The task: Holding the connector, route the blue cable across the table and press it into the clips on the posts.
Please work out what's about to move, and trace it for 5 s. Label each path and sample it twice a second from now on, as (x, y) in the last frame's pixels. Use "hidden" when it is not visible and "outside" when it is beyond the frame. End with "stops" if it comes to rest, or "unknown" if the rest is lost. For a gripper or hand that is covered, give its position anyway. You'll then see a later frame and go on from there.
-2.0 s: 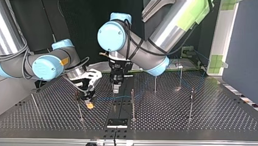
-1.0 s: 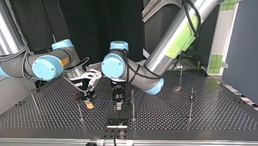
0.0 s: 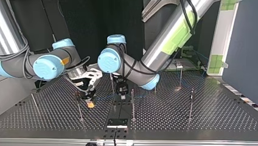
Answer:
blue cable: (166, 77) (166, 76) (165, 75) (164, 75) (161, 75) (160, 75) (158, 75) (157, 75) (156, 75) (155, 76) (155, 77)
cable connector: (94, 99) (95, 93) (96, 86) (98, 78) (99, 72) (97, 70) (96, 69) (94, 69) (91, 72) (87, 75) (84, 79)
robot's left gripper: (124, 98) (122, 94) (122, 88) (123, 79) (122, 69) (123, 63) (121, 67) (122, 75) (121, 78) (122, 82) (123, 86)
robot's right gripper: (94, 101) (97, 93) (96, 87) (98, 78) (100, 71) (99, 66) (95, 69) (94, 71) (91, 73) (88, 75) (83, 81)

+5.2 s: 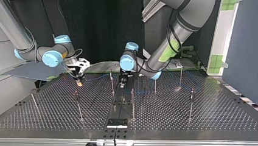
blue cable: (154, 77) (154, 77) (153, 78) (152, 78) (152, 79) (152, 79) (152, 79) (152, 79) (152, 79) (152, 79) (149, 81)
cable connector: (82, 80) (83, 79) (82, 79) (80, 78) (78, 78) (79, 77) (79, 77) (79, 77) (79, 77) (79, 77) (73, 82)
robot's left gripper: (122, 85) (122, 81) (119, 71) (108, 69) (96, 60) (97, 67) (99, 72) (98, 76) (97, 76) (98, 77) (97, 79)
robot's right gripper: (82, 81) (82, 80) (82, 80) (80, 79) (78, 79) (78, 79) (78, 79) (79, 79) (79, 79) (79, 79) (73, 84)

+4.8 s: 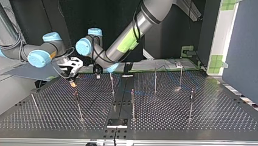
blue cable: (150, 80) (146, 82) (142, 84) (140, 85) (137, 86) (136, 87) stops
cable connector: (76, 80) (69, 85) (64, 88) (60, 90) (58, 92) (55, 93) (55, 96) (54, 97) (54, 97) (56, 97) (56, 97)
robot's left gripper: (99, 78) (94, 80) (87, 81) (86, 85) (90, 95) (93, 97) (94, 102) (92, 98) (91, 93) (86, 84) (93, 82)
robot's right gripper: (76, 82) (69, 87) (64, 90) (59, 94) (59, 94) (56, 95) (57, 98) (54, 100) (55, 100) stops

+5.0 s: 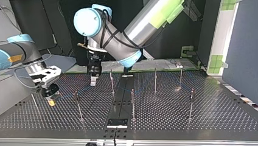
robot's left gripper: (93, 82) (96, 78) (89, 64) (89, 50) (96, 45) (105, 39) (114, 32) (126, 29) (133, 33) (138, 34) (138, 34)

